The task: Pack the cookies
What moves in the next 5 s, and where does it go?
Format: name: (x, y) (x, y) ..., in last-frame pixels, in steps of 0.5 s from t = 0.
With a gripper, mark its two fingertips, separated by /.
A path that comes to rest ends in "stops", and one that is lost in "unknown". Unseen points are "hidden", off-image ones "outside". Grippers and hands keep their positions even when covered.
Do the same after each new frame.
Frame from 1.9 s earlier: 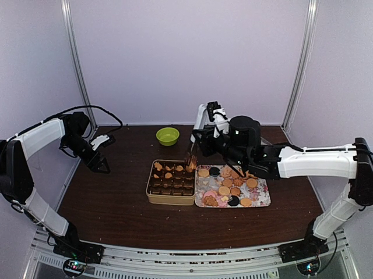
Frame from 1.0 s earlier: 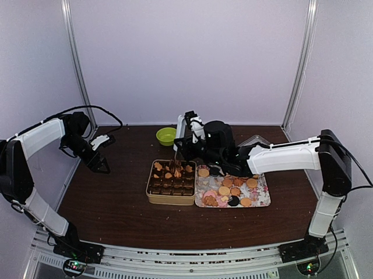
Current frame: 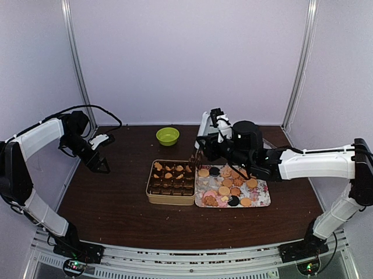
white-handled metal tongs: (200, 141) (213, 157) (221, 164) (225, 163) (229, 161) (234, 161) (239, 162) (243, 164) (247, 167) (248, 157) (239, 160)
robot's right gripper: (197, 139)/(205, 136) (218, 158)/(225, 155) (220, 161)/(228, 158) (222, 162)/(231, 159) (227, 155)/(229, 154) (227, 153)/(233, 151) (236, 161)/(244, 159) (238, 163)/(248, 162) (242, 168)/(250, 167) (244, 158)/(251, 157) (237, 158)/(245, 157)

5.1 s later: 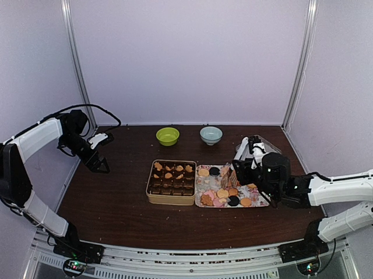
white-handled metal tongs: (237, 162) (227, 169) (225, 163) (218, 149) (197, 143) (190, 147) (191, 153) (211, 153) (223, 154) stops
round golden cookie: (223, 194) (223, 194) (221, 187) (213, 175) (194, 168) (189, 171) (188, 175) stops
robot's right gripper: (233, 162)/(242, 160) (224, 169)/(233, 167) (221, 168)/(230, 165) (221, 145)/(230, 143) (193, 139)/(202, 137) (184, 147)/(195, 143) (182, 144)/(192, 140) (186, 143)/(192, 141) (214, 133)/(225, 132) (221, 143)/(230, 141) (222, 150)/(231, 147)

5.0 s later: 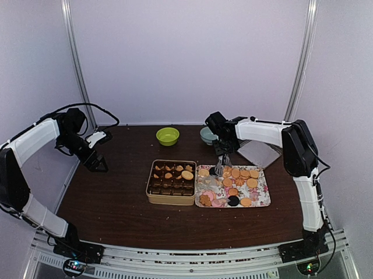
white-handled metal tongs: (224, 156) (225, 156) (229, 156) (229, 156) (229, 155) (228, 156) (234, 156) (210, 136) (175, 110) (161, 105) (147, 100)
robot's left gripper: (97, 160)/(107, 170) (97, 160)/(107, 171) (97, 160)/(106, 170) (97, 159)/(106, 170) (96, 159)/(106, 170) (96, 159)/(106, 170) (98, 153)/(107, 163) (121, 136)/(124, 145) (136, 127)/(130, 136) (138, 126)/(130, 131) (133, 128)/(133, 128)
robot's right gripper: (222, 151)/(231, 148) (225, 154)/(231, 151) (232, 152)/(232, 152) (229, 153)/(236, 151) (229, 151)/(236, 150) (230, 155)/(233, 155) (236, 154)/(237, 154) (210, 130)/(210, 130) (167, 93)/(167, 94) (155, 84)/(155, 84) (143, 85)/(144, 85)

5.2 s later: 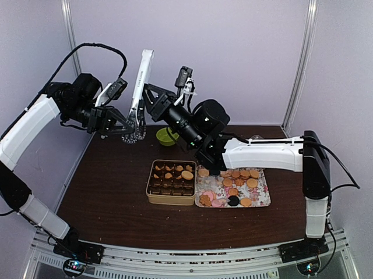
white-handled metal tongs: (140, 97) (141, 109) (142, 119) (147, 121) (164, 128) (182, 134) (192, 140) (189, 147) (186, 155) stops
robot's left gripper: (133, 130)/(133, 130) (131, 144)/(131, 144) (130, 149)/(130, 150) (131, 150)/(131, 150) (130, 151)/(129, 151) (127, 141)/(126, 153) (106, 146)/(113, 154) (103, 144)/(112, 153) stops
robot's right gripper: (143, 85)/(147, 86) (169, 95)/(172, 94) (152, 111)/(154, 106) (143, 112)/(145, 109) (143, 113)/(143, 112) (164, 121)/(167, 119) (189, 141)/(196, 136) (182, 146)/(190, 140) (179, 154)/(187, 147) (178, 156)/(184, 150) (179, 150)/(184, 146)

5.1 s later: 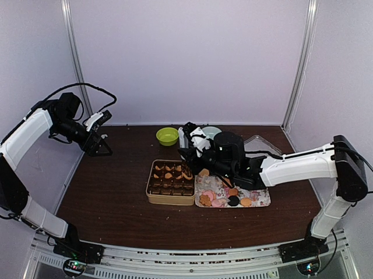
white-handled metal tongs: (185, 153) (181, 154) (181, 155) (180, 156) (180, 155) (181, 154) (185, 151) (198, 147) (213, 155) (222, 153) (231, 154)
round golden cookie: (187, 174) (188, 175) (188, 175) (188, 175) (189, 175) (190, 175) (192, 172) (200, 171) (212, 180) (217, 182) (221, 184)
robot's right gripper: (179, 150)/(184, 146) (174, 151)/(181, 145) (173, 154)/(180, 148) (170, 154)/(179, 147) (170, 154)/(177, 148) (173, 149)/(179, 145) (175, 150)/(181, 145) (199, 134)/(205, 130) (205, 151)/(211, 148) (208, 147)/(218, 143) (226, 151)/(235, 147)

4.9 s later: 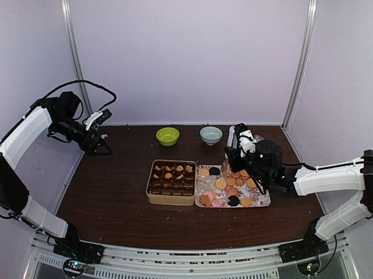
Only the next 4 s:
white-handled metal tongs: (230, 152) (230, 156) (231, 158) (234, 159) (232, 159) (229, 160) (224, 160) (222, 159) (225, 159)
robot's right gripper: (224, 148)/(233, 145) (225, 153)/(234, 150) (227, 155)/(236, 152) (231, 155)/(240, 152) (228, 155)/(237, 152) (223, 159)/(232, 155) (217, 157)/(227, 152) (216, 156)/(225, 151) (222, 156)/(231, 152)

